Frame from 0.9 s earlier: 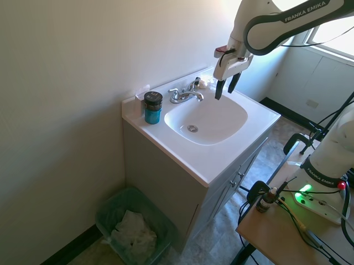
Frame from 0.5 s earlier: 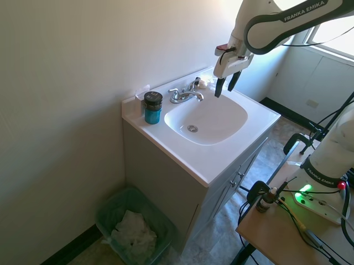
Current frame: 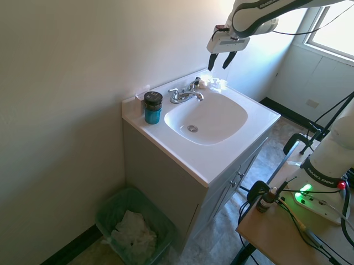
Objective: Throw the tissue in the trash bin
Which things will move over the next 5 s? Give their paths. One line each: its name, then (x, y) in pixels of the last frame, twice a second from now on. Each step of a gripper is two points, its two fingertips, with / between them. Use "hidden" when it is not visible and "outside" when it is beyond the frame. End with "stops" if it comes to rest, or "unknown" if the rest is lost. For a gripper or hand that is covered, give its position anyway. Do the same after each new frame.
crumpled white tissue: (215, 83) (215, 83) (215, 83) (215, 84) (216, 84) (217, 81) (218, 76) (217, 59) (193, 56) (167, 86) (141, 128)
white gripper with black fingers: (210, 71)/(224, 68) (208, 72)/(222, 71) (207, 77)/(221, 76) (207, 82)/(220, 80) (208, 85)/(219, 83) (210, 84)/(218, 82) (215, 80)/(219, 78) (214, 63)/(217, 62) (191, 61)/(194, 59) (163, 87)/(166, 84) (139, 130)/(142, 126)

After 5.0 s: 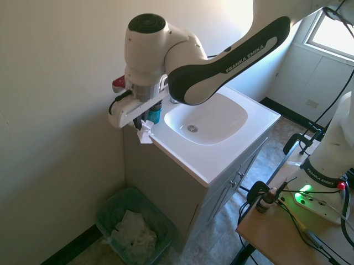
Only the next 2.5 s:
crumpled white tissue: (141, 128) (139, 163) (139, 168) (138, 170) (134, 231) (134, 231)
white gripper with black fingers: (139, 130)/(142, 126) (137, 164)/(141, 161) (135, 171)/(141, 164) (132, 175)/(142, 165) (127, 177)/(142, 163) (133, 136)/(154, 121)

